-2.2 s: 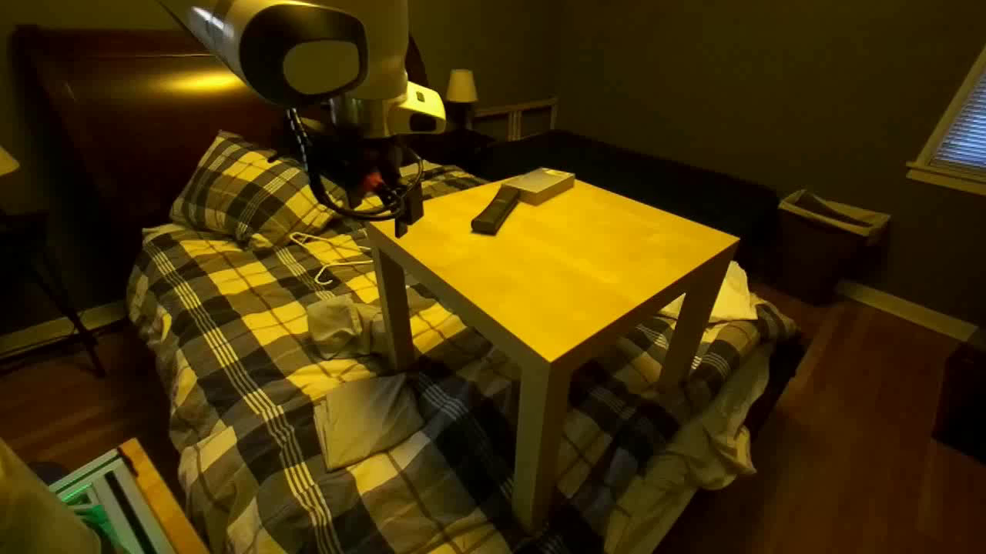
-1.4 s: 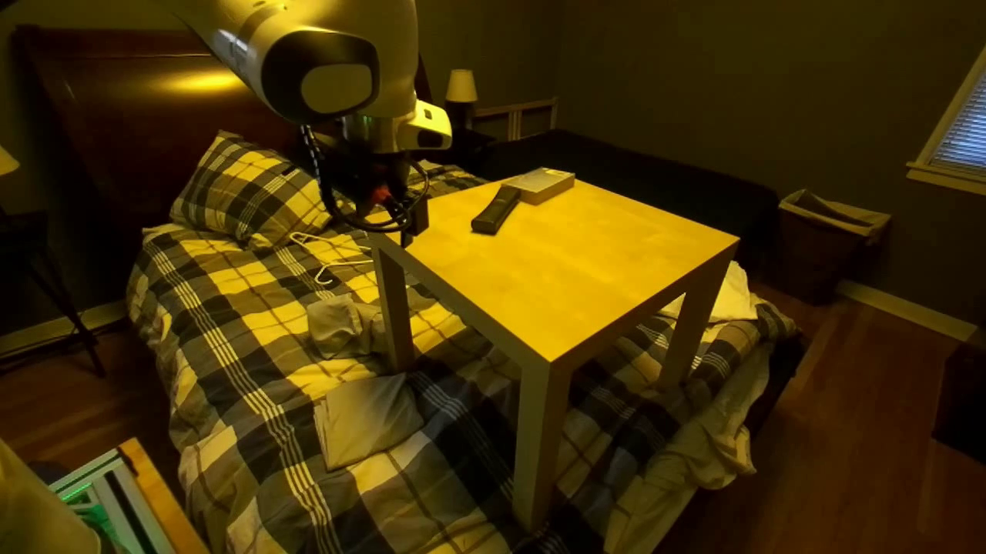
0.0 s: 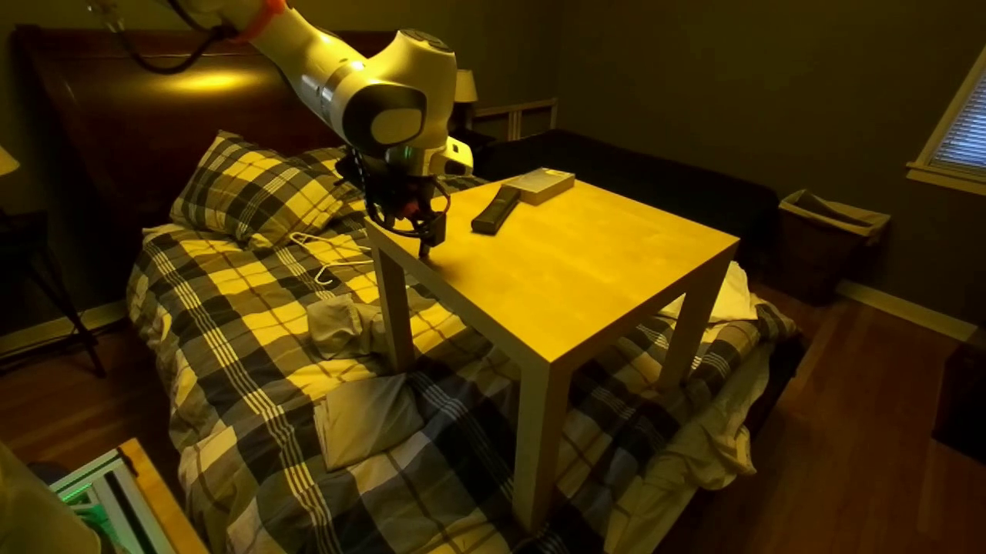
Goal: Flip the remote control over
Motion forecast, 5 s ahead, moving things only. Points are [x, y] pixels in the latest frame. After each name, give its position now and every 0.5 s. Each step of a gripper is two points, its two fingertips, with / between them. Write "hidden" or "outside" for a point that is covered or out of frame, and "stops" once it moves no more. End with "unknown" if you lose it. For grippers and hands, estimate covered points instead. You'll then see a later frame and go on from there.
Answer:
black remote control: [496, 209] [496, 209] [496, 209] [496, 209] [496, 209] [496, 209] [500, 202] [505, 194] [531, 162] [558, 143] [572, 152]
gripper: [424, 254]/[391, 229] [435, 225]/[402, 201] [472, 226]/[440, 200] [497, 230]/[465, 203] [511, 230]/[479, 205] [508, 232]/[476, 206] [497, 237]/[474, 218] [488, 232]/[476, 221] [516, 190]/[505, 182] [551, 168]/[539, 164] [586, 189]/[573, 190]

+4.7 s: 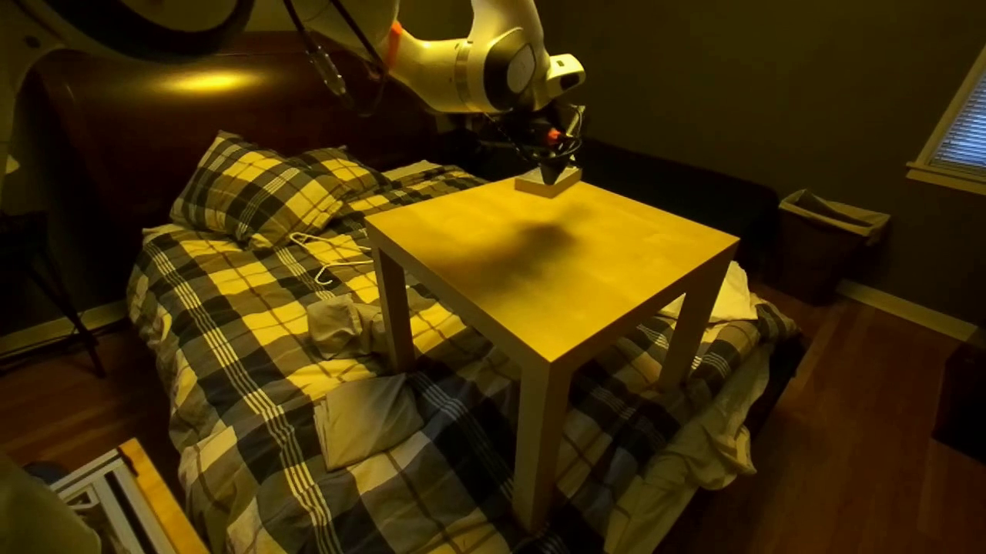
black remote control: [565, 145] [577, 158] [596, 166] [593, 179] [582, 204] [591, 219] [606, 220] [601, 234] [597, 237] [592, 238] [593, 245]
gripper: [566, 176]/[553, 174] [588, 196]/[575, 197] [603, 194]/[590, 198] [601, 199]/[589, 208] [588, 221]/[576, 230] [599, 236]/[587, 244] [612, 234]/[601, 244] [615, 233]/[599, 249] [615, 233]/[598, 249] [612, 220]/[580, 250] [602, 221]/[561, 247]

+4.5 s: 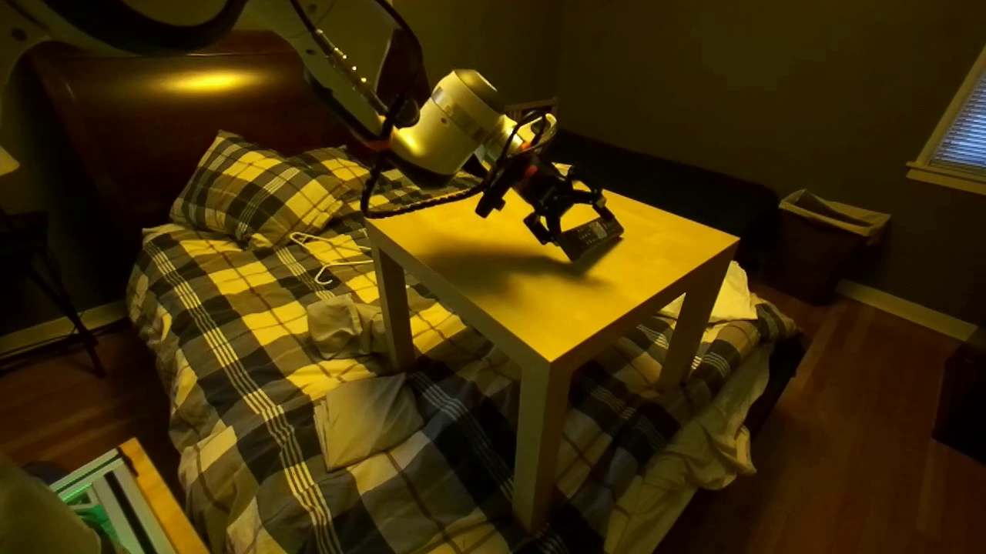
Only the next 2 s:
gripper: [612, 219]/[579, 249] [601, 222]/[560, 247] [586, 226]/[539, 236] [590, 202]/[543, 194] [603, 178]/[558, 168]

